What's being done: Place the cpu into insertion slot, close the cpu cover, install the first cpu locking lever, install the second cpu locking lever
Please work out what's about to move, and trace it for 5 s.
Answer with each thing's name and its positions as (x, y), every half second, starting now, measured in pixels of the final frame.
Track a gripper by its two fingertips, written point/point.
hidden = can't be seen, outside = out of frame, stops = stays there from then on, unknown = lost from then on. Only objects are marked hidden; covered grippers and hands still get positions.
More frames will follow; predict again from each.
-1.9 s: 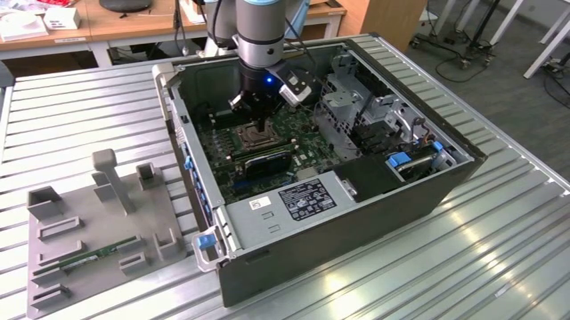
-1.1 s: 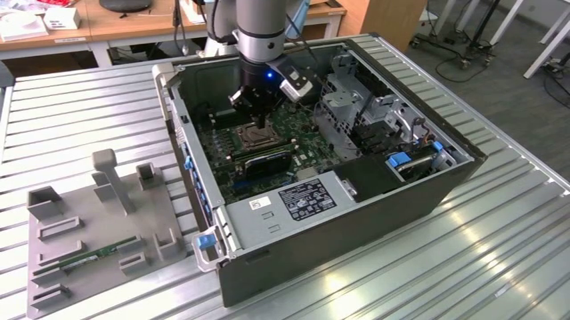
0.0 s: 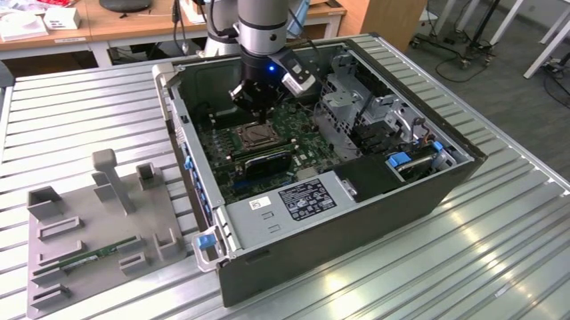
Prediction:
gripper: (262, 125)/(262, 125) (264, 128)/(263, 128) (265, 131)/(265, 131) (266, 132)/(266, 132) (265, 133)/(265, 133) (264, 133)/(263, 133) (263, 133)/(263, 133) (263, 133)/(263, 133) (261, 134)/(261, 134) (259, 135)/(258, 135) (257, 136)/(256, 136)

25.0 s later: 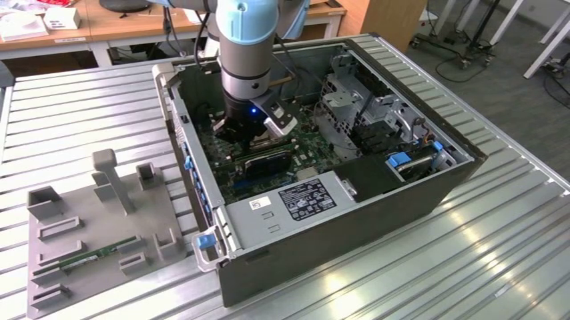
gripper: (246, 151)/(246, 151) (246, 152)/(246, 152) (246, 152)/(246, 152) (246, 151)/(246, 151) (246, 149)/(246, 150) (246, 147)/(246, 147) (246, 141)/(246, 141) (246, 135)/(246, 135) (247, 129)/(246, 129) (247, 123)/(246, 123) (248, 123)/(248, 123)

